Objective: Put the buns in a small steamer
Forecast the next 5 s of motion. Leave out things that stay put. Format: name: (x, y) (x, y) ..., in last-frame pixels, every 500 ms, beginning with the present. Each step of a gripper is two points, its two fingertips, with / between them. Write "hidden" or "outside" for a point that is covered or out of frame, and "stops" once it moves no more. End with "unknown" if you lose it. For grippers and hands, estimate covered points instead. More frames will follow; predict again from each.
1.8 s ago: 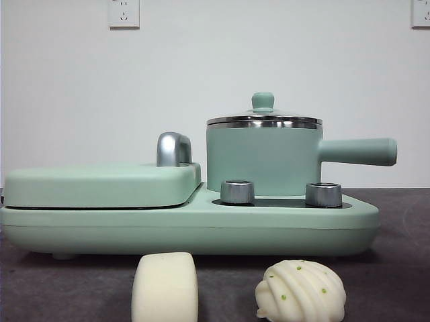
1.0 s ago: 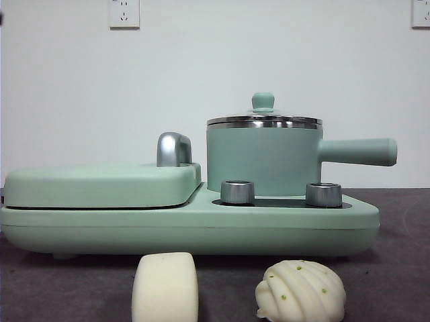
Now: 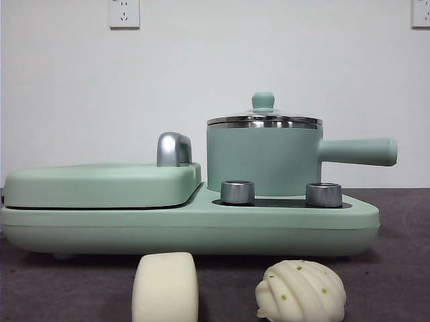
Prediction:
glass lid with green knob: (264, 115) (264, 115) (264, 115) (264, 115) (264, 115) (264, 115) (264, 115) (255, 108) (204, 73) (137, 72) (116, 74)
left gripper: outside (65, 12)/(85, 0) (114, 33)/(146, 1) (164, 61)/(204, 21) (211, 77)/(255, 53) (244, 95)/(285, 82) (250, 104)/(278, 98) (244, 101)/(265, 99) (194, 63)/(214, 62) (129, 62)/(148, 62) (108, 64)/(127, 65)
right gripper: outside outside outside outside outside outside outside outside outside (133, 109)/(226, 164) (129, 273)/(210, 277)

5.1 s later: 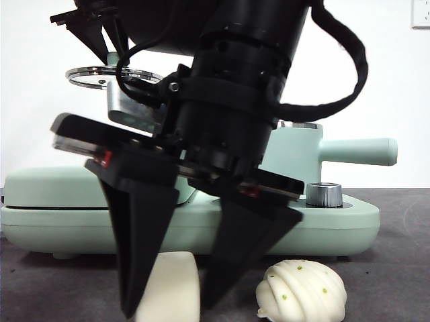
plain white rectangular bun: (167, 291) (177, 134) (244, 107) hidden hidden hidden hidden hidden hidden hidden hidden
swirled bun with green specks: (300, 293) (300, 293) (300, 293) (300, 293) (300, 293) (300, 293) (300, 293) (300, 293) (304, 280) (293, 101) (281, 91)
right gripper: (128, 316)/(206, 307) (152, 140)/(201, 136) (232, 110)/(259, 109) (235, 146)/(261, 145) (227, 114)/(267, 125) (265, 57)/(307, 71) (380, 58)/(425, 67) (286, 263)/(359, 260) (293, 297)/(338, 279) (281, 106)/(318, 104) (270, 103)/(299, 102)

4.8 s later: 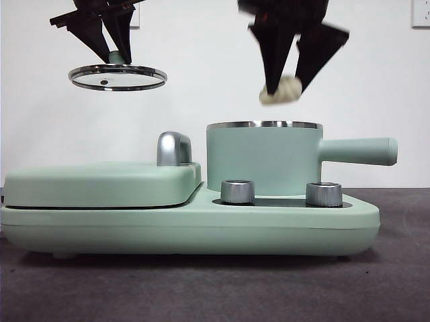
glass lid with green knob: (118, 74) (119, 74) (120, 74) (122, 73) (163, 69) (223, 58) (257, 78) (266, 103) (265, 110) (265, 113) (265, 115)
left gripper: (109, 64)/(128, 64) (110, 64)/(129, 64) (110, 64)/(130, 64) (112, 63)/(132, 64) (151, 56)/(172, 56) (206, 42)/(232, 40) (241, 64)/(266, 60) (252, 93)/(276, 91) (252, 102)/(274, 100) (252, 106)/(274, 105) (247, 111)/(283, 105)
right gripper: (271, 95)/(298, 93) (269, 117)/(299, 117) (268, 135)/(301, 137) (269, 62)/(310, 71) outside outside outside outside outside outside outside

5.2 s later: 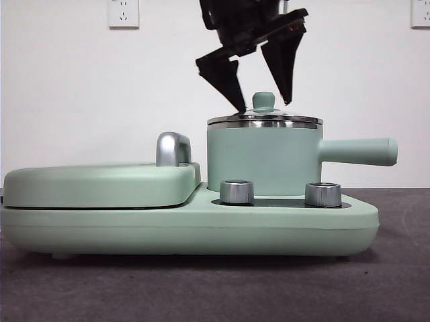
left gripper: (244, 112)/(288, 104) (181, 19)/(224, 0) (60, 28)/(91, 0) (3, 34)/(25, 0) outside outside outside outside outside outside outside

